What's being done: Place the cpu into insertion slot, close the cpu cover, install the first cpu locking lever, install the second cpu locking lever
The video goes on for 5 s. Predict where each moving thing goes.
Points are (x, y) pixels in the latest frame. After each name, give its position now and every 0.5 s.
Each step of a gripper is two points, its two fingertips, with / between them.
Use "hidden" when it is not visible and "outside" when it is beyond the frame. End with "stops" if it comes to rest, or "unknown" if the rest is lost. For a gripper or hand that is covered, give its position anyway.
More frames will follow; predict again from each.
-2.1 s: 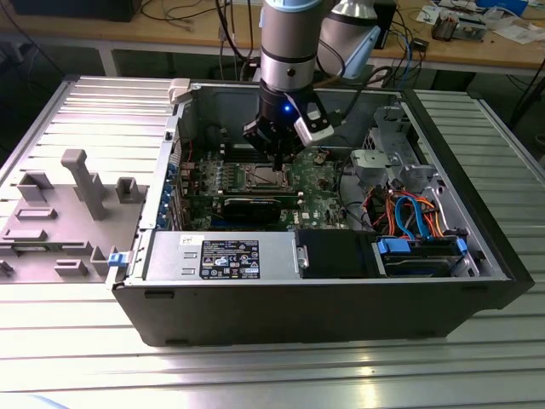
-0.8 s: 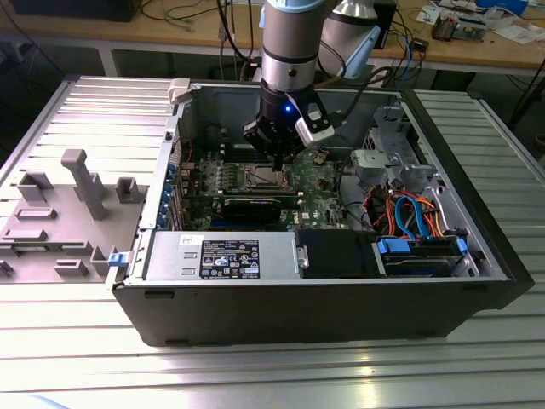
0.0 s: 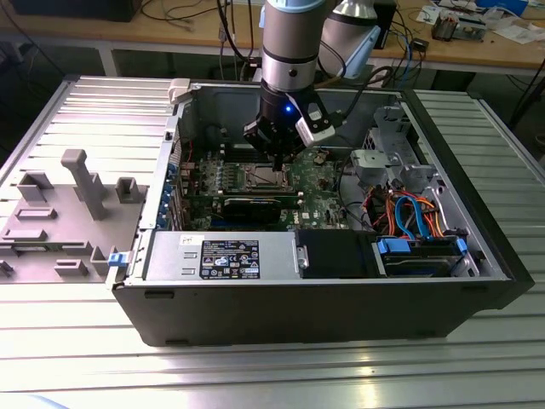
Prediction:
gripper: (277, 168)/(277, 168) (277, 169)/(277, 169) (278, 173)/(277, 173) (268, 179)/(268, 179) (260, 181)/(260, 181) (257, 183)/(257, 183) (253, 183)/(253, 183) (252, 182)/(251, 182) (248, 183)/(247, 183) stops

